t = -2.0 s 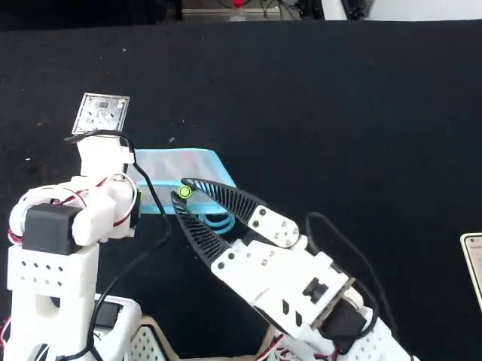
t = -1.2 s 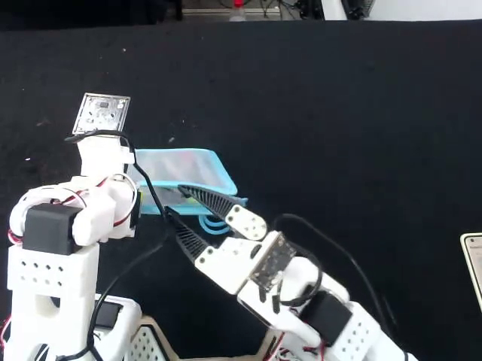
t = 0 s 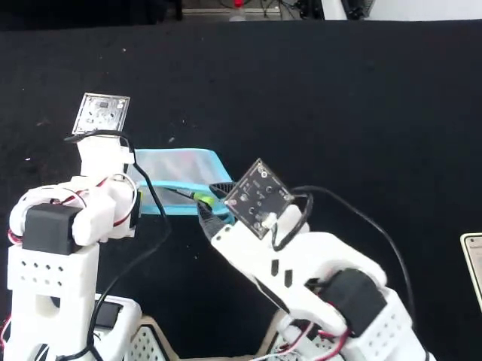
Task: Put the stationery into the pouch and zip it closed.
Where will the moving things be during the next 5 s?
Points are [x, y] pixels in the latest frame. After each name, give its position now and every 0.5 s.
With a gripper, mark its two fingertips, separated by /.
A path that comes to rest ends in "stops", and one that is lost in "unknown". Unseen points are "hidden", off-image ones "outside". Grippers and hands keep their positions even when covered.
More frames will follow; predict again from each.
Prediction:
translucent pouch with blue zipper: [178, 181] [178, 181] [178, 181] [178, 181] [178, 180] [172, 180] [156, 178] stops
black marker with green ends: [172, 191] [172, 191] [174, 190] [174, 189] [173, 190] [168, 190] [149, 186] [149, 186] [149, 186] [149, 186] [151, 190]
left gripper: [133, 188]/[139, 193] [133, 188]/[139, 193] [134, 188]/[140, 193] [133, 188]/[140, 193] [133, 188]/[139, 193] [124, 185]/[131, 190] [105, 176]/[111, 180] stops
right gripper: [197, 201]/[209, 186] [192, 204]/[203, 190] [192, 202]/[203, 190] [205, 194]/[217, 183] [205, 192]/[218, 181] [214, 178]/[228, 168] [214, 194]/[230, 183] [197, 220]/[213, 194] [201, 217]/[219, 185] [198, 219]/[212, 186] [201, 218]/[215, 193]

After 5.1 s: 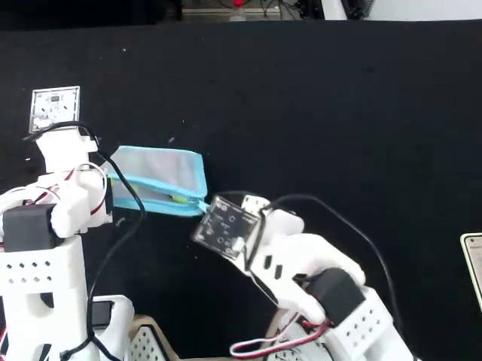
translucent pouch with blue zipper: [156, 180] [156, 178] [153, 175] [147, 179] [132, 187] [144, 192] [161, 197] [171, 196] [171, 193] [170, 194] [164, 184]
black marker with green ends: [151, 190] [152, 187] [145, 184] [141, 186] [132, 188] [144, 193] [159, 199] [178, 193] [171, 196] [171, 201] [171, 189]
left gripper: [105, 177]/[111, 181] [105, 177]/[111, 181] [101, 177]/[107, 181] [95, 177]/[108, 179] [83, 176]/[112, 173] [79, 178]/[114, 175] [76, 179]/[116, 178] [119, 209]/[157, 225] [123, 224]/[162, 247] [140, 223]/[175, 246] [132, 193]/[167, 206]
right gripper: [202, 218]/[215, 195] [200, 205]/[209, 184] [176, 192]/[185, 176] [171, 185]/[179, 172] [172, 186]/[180, 173] [185, 170]/[193, 158] [200, 151]/[208, 140] [203, 144]/[211, 130] [202, 142]/[210, 128] [204, 145]/[213, 130] [205, 168]/[213, 155]

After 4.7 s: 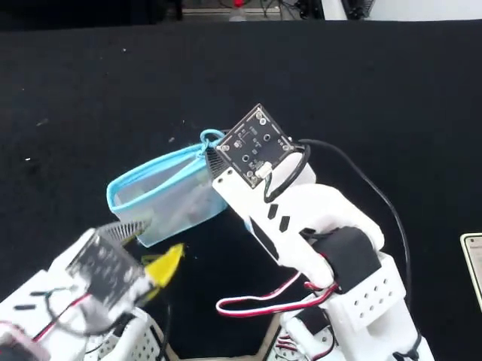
translucent pouch with blue zipper: [170, 195] [160, 176] [160, 173] [160, 169] [165, 170] [174, 167] [180, 165] [179, 174] [178, 173] [173, 165] [175, 169]
black marker with green ends: [173, 203] [170, 179] [168, 176] [167, 172] [169, 171] [175, 165] [180, 158] [182, 158] [181, 157] [178, 153] [180, 158]
left gripper: [149, 222]/[183, 244] [120, 173]/[156, 180] [132, 189]/[170, 205] [144, 206]/[184, 229] [163, 206]/[201, 235] [145, 193]/[187, 215] [120, 188]/[167, 203] [119, 205]/[169, 224] [156, 208]/[199, 238] [152, 182]/[191, 203] [155, 186]/[184, 202]
right gripper: [206, 146]/[214, 132] [205, 183]/[213, 170] [190, 183]/[201, 168] [175, 183]/[189, 166] [173, 183]/[188, 165] [181, 180]/[196, 162] [186, 178]/[201, 160] [185, 178]/[200, 160] [185, 178]/[200, 160] [185, 178]/[200, 160] [196, 170]/[208, 151]

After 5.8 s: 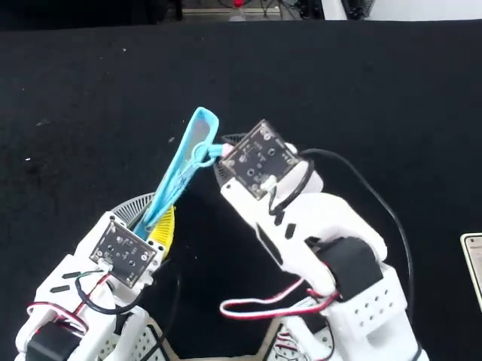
translucent pouch with blue zipper: [177, 174] [179, 174] [181, 174] [179, 174] [176, 172] [119, 146] [96, 121] [113, 107] [148, 112] [169, 122] [174, 131]
black marker with green ends: [183, 165] [185, 165] [186, 165] [184, 165] [181, 163] [124, 140] [100, 115] [113, 101] [150, 106] [177, 115] [188, 121]
left gripper: [159, 193]/[172, 202] [160, 193]/[174, 203] [160, 193]/[175, 204] [158, 193]/[172, 204] [154, 192]/[170, 200] [103, 174]/[121, 176] [85, 147]/[103, 146] [107, 125]/[126, 125] [147, 124]/[168, 127] [175, 128]/[197, 132] [192, 126]/[211, 131]
right gripper: [212, 156]/[221, 137] [231, 133]/[240, 117] [250, 110]/[258, 97] [234, 139]/[253, 124] [268, 153]/[289, 143] [284, 167]/[301, 163] [283, 175]/[299, 172] [282, 179]/[297, 176] stops

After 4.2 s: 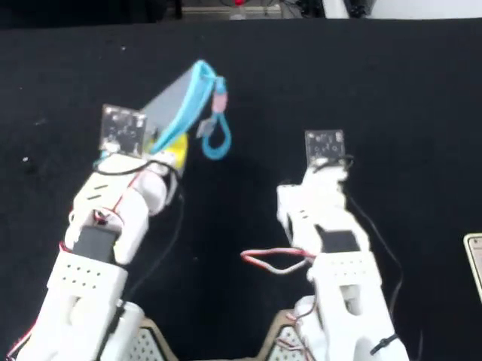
translucent pouch with blue zipper: [162, 117] [173, 125] [175, 135] [181, 142] [200, 155] stops
black marker with green ends: [168, 111] [183, 117] [191, 124] [199, 130] [220, 138] stops
left gripper: [162, 128]/[185, 132] [183, 128]/[205, 132] [197, 125]/[215, 131] [186, 127]/[217, 144] [169, 116]/[208, 128] [141, 147]/[177, 156] [117, 180]/[142, 187] [101, 210]/[116, 214] [110, 227]/[120, 229] [101, 232]/[111, 233] [97, 233]/[106, 233]
right gripper: [282, 180]/[297, 177] [282, 180]/[297, 177] [282, 180]/[297, 177] [282, 180]/[297, 177] [283, 180]/[299, 177] [287, 180]/[302, 177] [286, 186]/[301, 183] [290, 196]/[303, 193] [306, 222]/[316, 219] [306, 230]/[316, 227] [306, 230]/[316, 227]

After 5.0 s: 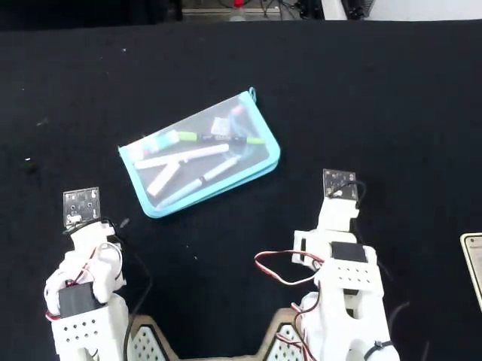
right gripper: [306, 230]/[316, 227] [307, 233]/[316, 231] [308, 237]/[317, 235] [308, 241]/[318, 239] stops

